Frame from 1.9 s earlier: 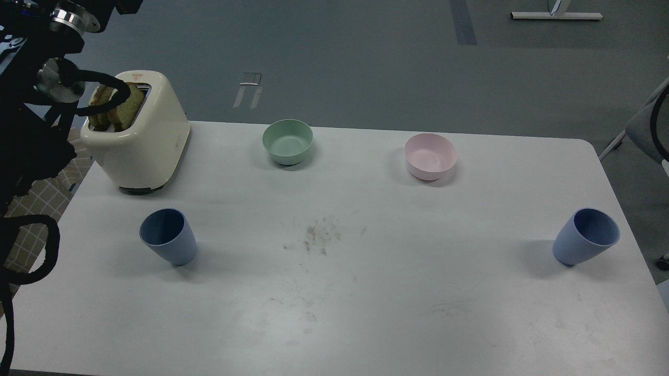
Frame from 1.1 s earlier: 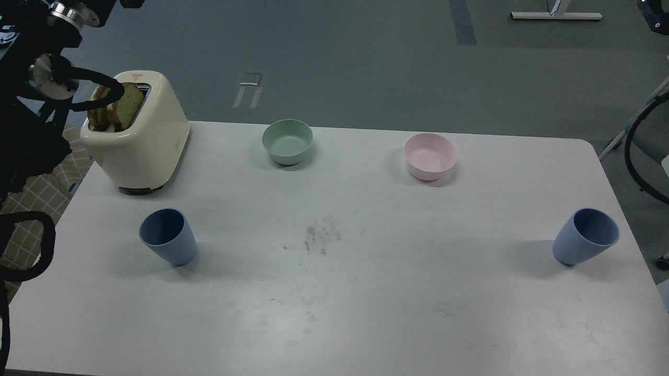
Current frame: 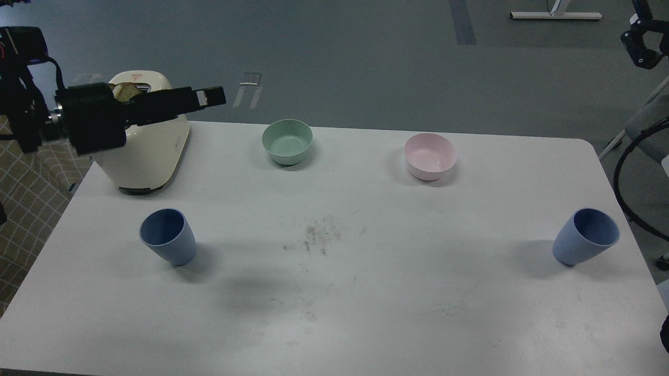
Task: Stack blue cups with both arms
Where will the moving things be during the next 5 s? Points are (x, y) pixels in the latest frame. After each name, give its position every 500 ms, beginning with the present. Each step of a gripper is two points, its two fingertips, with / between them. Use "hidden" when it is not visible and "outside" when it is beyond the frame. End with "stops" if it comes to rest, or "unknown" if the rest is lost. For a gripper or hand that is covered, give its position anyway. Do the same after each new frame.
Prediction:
blue cup: (169, 236) (169, 236) (170, 236) (181, 229) (288, 186) (337, 201) (345, 215) stops
robot's left gripper: (219, 102)/(200, 106) (178, 192)/(154, 180) (168, 214)/(156, 208) (162, 217)/(162, 217) (257, 149)/(257, 149) (345, 189)/(345, 189) (343, 204)/(343, 204) (343, 197)/(343, 197) (344, 203)/(341, 197) (352, 207)/(334, 181) (320, 80)/(293, 88)
robot's right gripper: outside outside/(657, 3) outside outside outside outside outside outside outside outside outside

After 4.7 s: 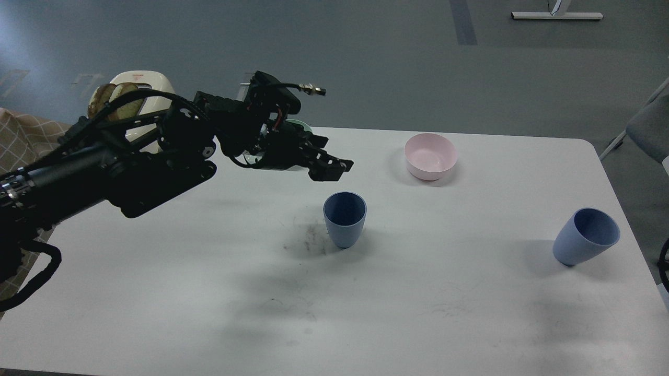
blue cup: (585, 236) (585, 236) (585, 236) (585, 236) (584, 230) (571, 201) (496, 113) (358, 139) (346, 168) (347, 178) (349, 193)
robot's left gripper: (350, 153)/(321, 131) outside/(225, 33) outside outside/(111, 1) outside/(109, 0) outside/(111, 1) outside outside outside stops
robot's right gripper: outside outside (625, 155)/(664, 166) (597, 215)/(625, 221) (607, 225)/(607, 225) (604, 206)/(604, 206) (524, 89)/(524, 89) (368, 124)/(368, 124) (359, 153)/(359, 153) (362, 167)/(362, 167) (363, 176)/(363, 176)

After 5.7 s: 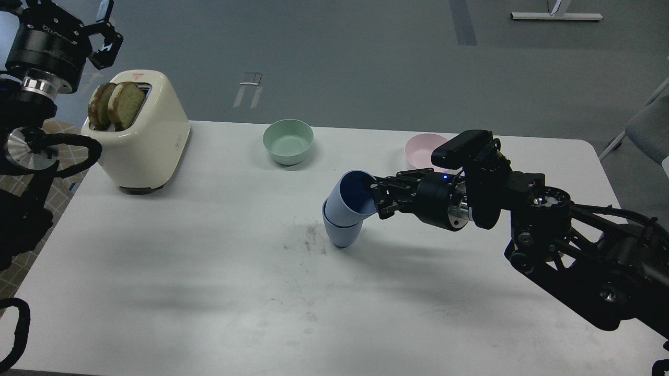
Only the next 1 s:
robot's right gripper: (363, 183)/(366, 182) (360, 186)/(369, 181) (350, 169)/(387, 153)

